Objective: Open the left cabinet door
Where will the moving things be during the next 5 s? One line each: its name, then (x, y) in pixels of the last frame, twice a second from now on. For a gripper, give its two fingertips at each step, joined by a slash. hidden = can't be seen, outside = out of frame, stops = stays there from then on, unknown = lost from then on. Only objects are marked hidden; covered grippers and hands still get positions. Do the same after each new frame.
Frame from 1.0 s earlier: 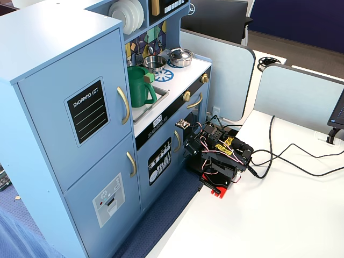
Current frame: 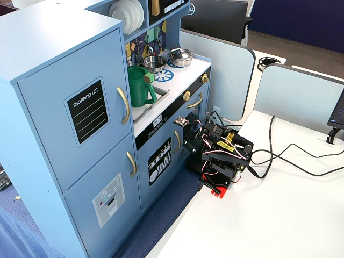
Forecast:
blue cabinet door with shopping list: (83, 108) (83, 108) (83, 108) (83, 108) (83, 108) (90, 112) (95, 114) (92, 112) (92, 112) (95, 115) (98, 121)
black robot gripper: (181, 154)/(182, 153) (159, 128)/(160, 126) (145, 112)/(146, 104) (136, 116)/(137, 106) (128, 119)/(129, 109) (134, 133)/(132, 122) (141, 137)/(139, 125) (151, 117)/(151, 107) (150, 115)/(150, 106) (149, 126)/(148, 116) (160, 136)/(161, 129)

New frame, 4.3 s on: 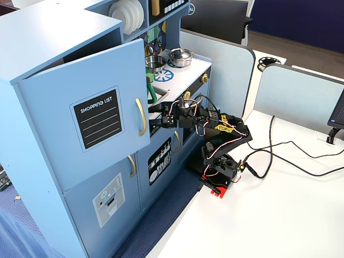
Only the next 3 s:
blue cabinet door with shopping list: (93, 113) (97, 119) (101, 125) (104, 130) stops
black robot gripper: (144, 122)/(144, 111) (156, 132)/(156, 124) (167, 142)/(168, 137) (178, 151)/(179, 149) (184, 156)/(185, 154) stops

